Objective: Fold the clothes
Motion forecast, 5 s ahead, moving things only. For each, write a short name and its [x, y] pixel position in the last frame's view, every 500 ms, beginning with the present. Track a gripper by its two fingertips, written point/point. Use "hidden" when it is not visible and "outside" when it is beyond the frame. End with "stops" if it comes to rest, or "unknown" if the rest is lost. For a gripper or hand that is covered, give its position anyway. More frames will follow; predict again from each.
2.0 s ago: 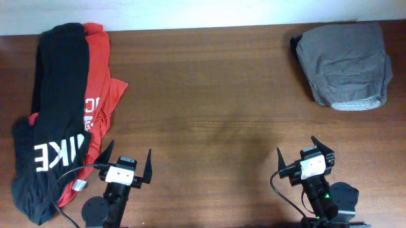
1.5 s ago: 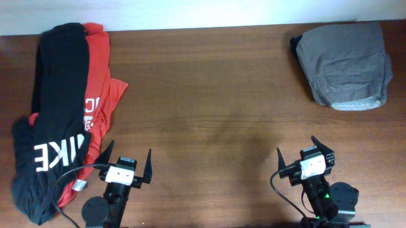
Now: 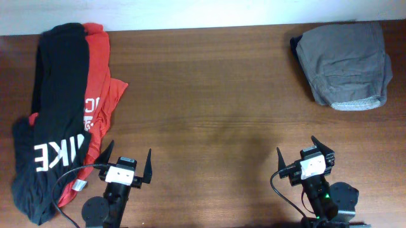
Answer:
robot's left gripper: [112, 143]/[146, 150] [112, 143]/[146, 150] [112, 143]/[146, 150] [112, 143]/[146, 150] [112, 143]/[146, 150] [112, 143]/[146, 150] [112, 143]/[146, 150] [112, 143]/[146, 150] [112, 143]/[146, 150] [107, 141]/[143, 146] [97, 104]/[135, 110]
robot's right gripper: [279, 148]/[312, 137] [279, 148]/[312, 137] [279, 148]/[312, 137] [279, 148]/[312, 137] [279, 148]/[312, 137] [279, 148]/[312, 137] [279, 148]/[312, 137] [279, 148]/[312, 137] [280, 145]/[313, 134] [278, 145]/[312, 133] [279, 122]/[312, 105]

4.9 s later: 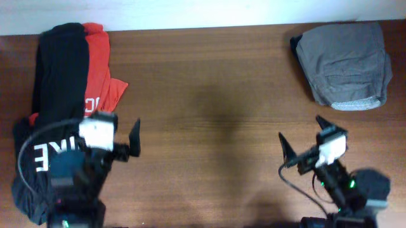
dark Nike T-shirt: [55, 122] [55, 122] [55, 122] [55, 122] [55, 122] [55, 120] [81, 109] [123, 92] [188, 66] [203, 62] [202, 61]
robot's left gripper: [96, 113]/[135, 119] [116, 88]/[146, 92] [64, 117]/[91, 108] [56, 132]/[79, 121] [64, 135]/[83, 125] [71, 135]/[79, 131] [72, 118]/[72, 118] [120, 51]/[120, 51] [181, 2]/[181, 2] [198, 4]/[198, 4] [202, 6]/[202, 6]
robot's right gripper: [281, 131]/[315, 114] [269, 87]/[291, 74] [257, 91]/[270, 84] [242, 97]/[256, 89] [242, 97]/[257, 89] [243, 97]/[257, 89] [244, 96]/[256, 89] [258, 89]/[272, 84] [272, 89]/[288, 87] [253, 79]/[269, 72] [239, 68]/[253, 67]

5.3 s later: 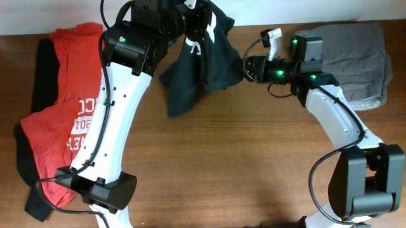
dark Nike T-shirt: [200, 61] [208, 65] [219, 71] [234, 104] [240, 117] [240, 118] [239, 115] [237, 110] [228, 91] [214, 90] [205, 88]
robot's left gripper: [202, 6]/[202, 6] [183, 7]/[183, 7] [169, 33]/[173, 34] [150, 44]/[164, 49] [179, 43]/[193, 52] [192, 68]/[206, 82] [196, 82]/[204, 92] [198, 60]/[198, 60] [159, 29]/[159, 29] [92, 23]/[92, 23] [64, 34]/[64, 34]
robot's right gripper: [233, 64]/[240, 63] [257, 57]/[257, 57] [288, 74]/[289, 74] [299, 75]/[300, 75] [295, 75]/[296, 75] [295, 76]/[296, 76] [296, 78]/[296, 77] [296, 77]/[296, 77] [311, 69]/[312, 69] [340, 61]/[340, 61] [371, 68]/[371, 68]

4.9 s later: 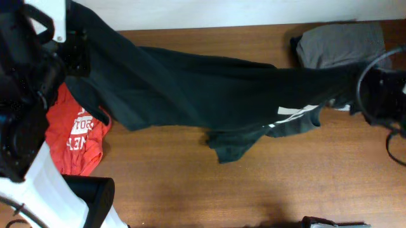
dark Nike T-shirt: [203, 89] [216, 74] [237, 31] [211, 73] [218, 93] [222, 99] [225, 104] [227, 109] [229, 114] [230, 117] [230, 117]
robot's left gripper: [66, 35]/[66, 35] outside outside [115, 50]/[115, 50] [131, 86]/[131, 86] [139, 93]/[139, 93] [145, 130]/[145, 130] [156, 164]/[156, 164] [144, 172]/[162, 175] [135, 120]/[166, 124] [111, 114]/[137, 108]
robot's right gripper: [367, 68]/[368, 68] [356, 6]/[357, 6] outside [315, 54]/[315, 54] [303, 85]/[303, 85] [307, 96]/[307, 96] [300, 131]/[300, 131] [303, 151]/[303, 151] [304, 147]/[312, 149] [298, 89]/[318, 91] [272, 77]/[288, 74]

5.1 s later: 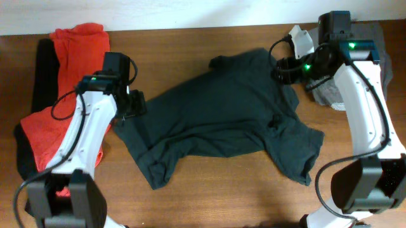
dark Nike T-shirt: [230, 117] [230, 117] [230, 117] [230, 118] [238, 115] [247, 112] [246, 111] [241, 107] [236, 103] stops
robot's left gripper: [113, 115]/[138, 109] [118, 109]/[140, 104] [119, 109]/[141, 104] [120, 109]/[142, 104] [122, 111]/[144, 105] [129, 114]/[150, 110] [133, 102]/[136, 101] [112, 65]/[112, 65] [113, 60]/[113, 60] [118, 72]/[118, 72] [128, 71]/[128, 71]
robot's right gripper: [272, 73]/[287, 71] [255, 68]/[260, 66] [245, 66]/[252, 64] [248, 75]/[255, 74] [278, 74]/[286, 75] [278, 75]/[286, 76] [277, 77]/[285, 78] [277, 79]/[284, 80] [275, 62]/[288, 62] [243, 43]/[257, 39] [242, 53]/[249, 51]

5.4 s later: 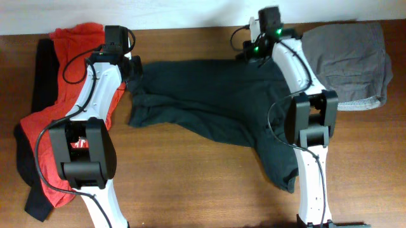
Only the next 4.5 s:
dark Nike T-shirt: [237, 104] [239, 111] [241, 117] [241, 117] [240, 114] [239, 114] [239, 114] [239, 113] [235, 107] [232, 100]
robot's left gripper: [128, 71]/[128, 71] [113, 76]/[113, 76] stops
robot's right gripper: [250, 53]/[250, 53] [272, 78]/[272, 78] [269, 102]/[269, 102] [278, 88]/[280, 89] [263, 69]/[272, 68] [250, 76]/[261, 72] [249, 79]/[257, 75] [252, 73]/[252, 73] [251, 19]/[252, 19] [243, 26]/[244, 26]

